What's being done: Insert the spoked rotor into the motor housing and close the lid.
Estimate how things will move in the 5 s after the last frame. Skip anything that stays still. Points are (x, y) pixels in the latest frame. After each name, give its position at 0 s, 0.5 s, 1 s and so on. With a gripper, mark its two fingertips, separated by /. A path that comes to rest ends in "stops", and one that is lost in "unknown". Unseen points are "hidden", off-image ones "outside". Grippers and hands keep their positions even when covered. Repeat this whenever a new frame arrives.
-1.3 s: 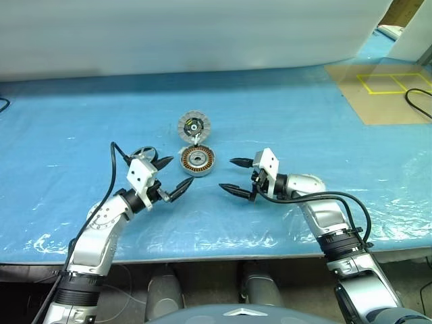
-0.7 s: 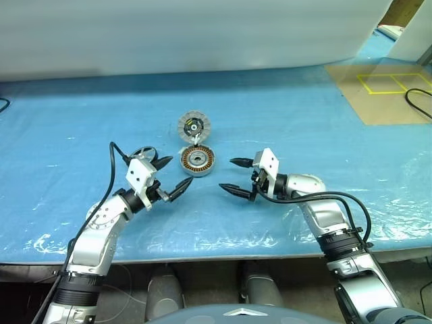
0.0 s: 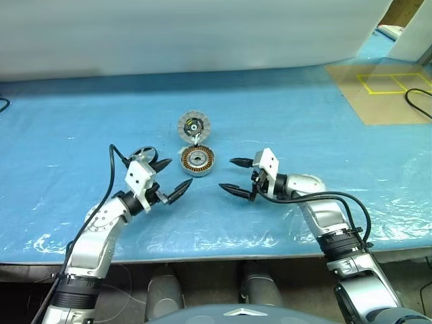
motor housing with copper coils: (198, 161) (197, 161) (197, 161) (196, 161) (196, 161) (197, 161) (200, 171) (203, 185) (203, 190) (206, 193) (207, 193)
round lid with circuit board: (194, 127) (193, 127) (193, 127) (193, 127) (193, 127) (192, 128) (193, 136) (195, 149) (188, 157) (181, 165) (184, 164)
left gripper: (172, 159)/(192, 179) (167, 161)/(188, 180) (162, 163)/(184, 181) (159, 164)/(181, 181) (158, 163)/(181, 180) (158, 162)/(181, 179) (159, 169)/(181, 187) (159, 182)/(181, 202) (162, 180)/(184, 202) (168, 174)/(191, 196) (171, 175)/(195, 196)
right gripper: (229, 161)/(219, 184) (219, 156)/(212, 181) (209, 151)/(206, 177) (202, 150)/(202, 177) (203, 158)/(204, 185) (202, 161)/(203, 180) (205, 171)/(207, 184) (209, 184)/(212, 199) (208, 186)/(211, 208) (206, 167)/(207, 195) (239, 154)/(229, 173)

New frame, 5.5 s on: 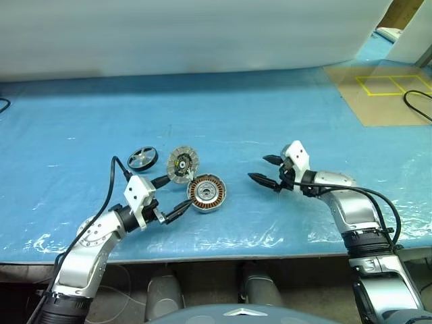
small metal washer: hidden hidden (259, 176) (254, 172) (229, 165) (213, 180) (207, 188) stops
left gripper: (171, 177)/(194, 199) (172, 176)/(195, 197) (173, 175)/(196, 196) (172, 175)/(194, 197) (169, 184)/(189, 207) (169, 188)/(188, 212) stops
right gripper: (263, 157)/(248, 174) (264, 164)/(251, 182) (263, 170)/(254, 184) (255, 168)/(252, 175) (231, 161)/(227, 169) (214, 174)/(213, 184) (207, 183)/(207, 192) stops

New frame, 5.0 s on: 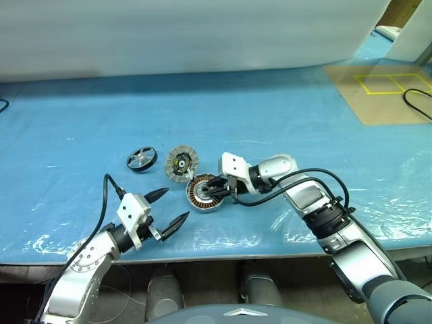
left gripper: (169, 188)/(190, 211) (169, 188)/(190, 211) (169, 188)/(190, 211) (169, 188)/(189, 211) (169, 188)/(189, 211) (170, 188)/(190, 210) (171, 186)/(191, 208) (171, 184)/(191, 207) (169, 186)/(189, 208) (166, 188)/(187, 209) (153, 184)/(175, 202)
right gripper: (205, 184)/(205, 194) (206, 184)/(206, 196) (198, 179)/(199, 185) (199, 182)/(199, 185) (201, 187)/(202, 190) (200, 189)/(200, 193) (198, 184)/(199, 187) (202, 185)/(203, 188) (202, 180)/(202, 183) (201, 175)/(202, 178) (203, 171)/(203, 173)

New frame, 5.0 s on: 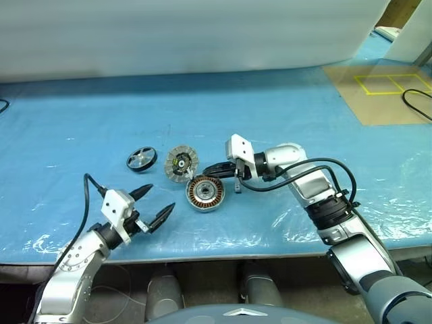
spoked rotor: (142, 159) (142, 159) (142, 159) (144, 158) (146, 157) (148, 156) stops
left gripper: (153, 184)/(175, 202) (143, 171)/(165, 189) (136, 146)/(152, 172) (126, 129)/(134, 156) (132, 129)/(134, 156) (138, 131)/(137, 158) (140, 131)/(139, 156) (144, 133)/(143, 158) (145, 135)/(145, 161) (144, 132)/(145, 158) (142, 132)/(144, 153)
right gripper: (203, 171)/(203, 173) (203, 167)/(204, 170) (203, 167)/(203, 170) (200, 171)/(200, 174) (199, 166)/(199, 169) (197, 159)/(197, 162) (195, 158)/(195, 161) (195, 160)/(195, 163) stops

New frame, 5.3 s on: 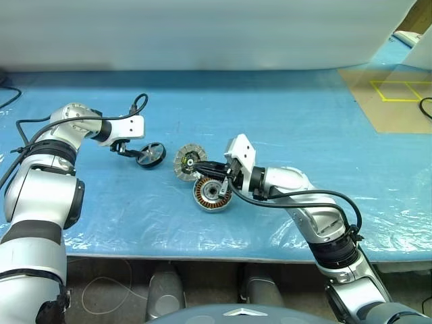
spoked rotor: (151, 155) (152, 155) (154, 154) (153, 154) (153, 153) (151, 137) (176, 98) (206, 107) (216, 156) (212, 169) (208, 177)
left gripper: (142, 136)/(144, 154) (147, 140)/(148, 157) (150, 144)/(150, 160) (150, 146)/(151, 161) (154, 147)/(153, 158) (151, 129)/(149, 141) (174, 89)/(172, 104) (201, 100)/(201, 115) (212, 149)/(214, 162) (207, 164)/(209, 178) (203, 171)/(205, 185)
right gripper: (192, 165)/(192, 167) (194, 165)/(194, 167) (196, 164)/(196, 167) (197, 164)/(197, 167) (201, 163)/(201, 166) (217, 166)/(217, 168) (231, 178)/(231, 180) (233, 178)/(233, 180) (235, 179)/(234, 181) (236, 189)/(235, 192) (240, 196)/(240, 198)

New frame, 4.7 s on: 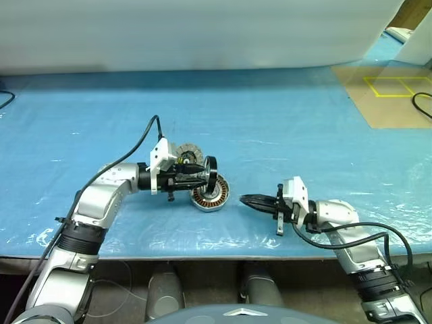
spoked rotor: (210, 174) (207, 179) (203, 180) (201, 182) (205, 184) (217, 184) (221, 184) stops
left gripper: (205, 169)/(207, 182) (202, 172)/(203, 186) (199, 172)/(200, 186) (197, 175)/(198, 188) (197, 174)/(198, 190) (197, 167)/(199, 189) (202, 157)/(207, 182) (216, 145)/(220, 165) (218, 140)/(219, 148) (198, 140)/(198, 144) (181, 139)/(181, 141)
right gripper: (240, 197)/(240, 200) (240, 195)/(240, 197) (240, 194)/(240, 196) (241, 194)/(241, 196) (242, 194)/(242, 196) (242, 192)/(242, 195) (242, 190)/(242, 193) (242, 188)/(242, 191) (241, 184)/(240, 189) (238, 177)/(233, 188) (240, 175)/(232, 190)

